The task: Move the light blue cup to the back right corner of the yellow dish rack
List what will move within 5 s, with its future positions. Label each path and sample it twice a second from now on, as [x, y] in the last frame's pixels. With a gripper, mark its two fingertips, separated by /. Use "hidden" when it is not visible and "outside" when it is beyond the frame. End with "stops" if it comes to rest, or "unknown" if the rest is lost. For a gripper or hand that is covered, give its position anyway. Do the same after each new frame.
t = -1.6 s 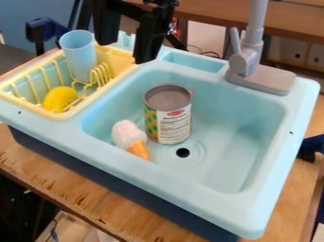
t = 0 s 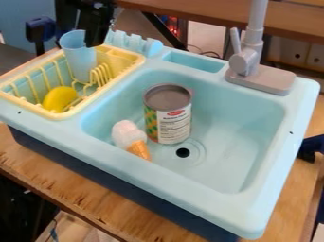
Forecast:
light blue cup: [80, 56] [80, 56] [81, 56] [82, 53] [76, 41] [78, 34] [96, 49] [104, 52] [112, 59] stops
black robot gripper: [66, 32]/[93, 46] [75, 42]/[101, 58] [83, 53]/[104, 65] [88, 54]/[99, 60] [80, 42]/[88, 46] [82, 36]/[90, 40] [99, 50]/[106, 55] [108, 53]/[116, 57] [116, 60]/[124, 64] [112, 58]/[127, 65] [106, 54]/[133, 65]

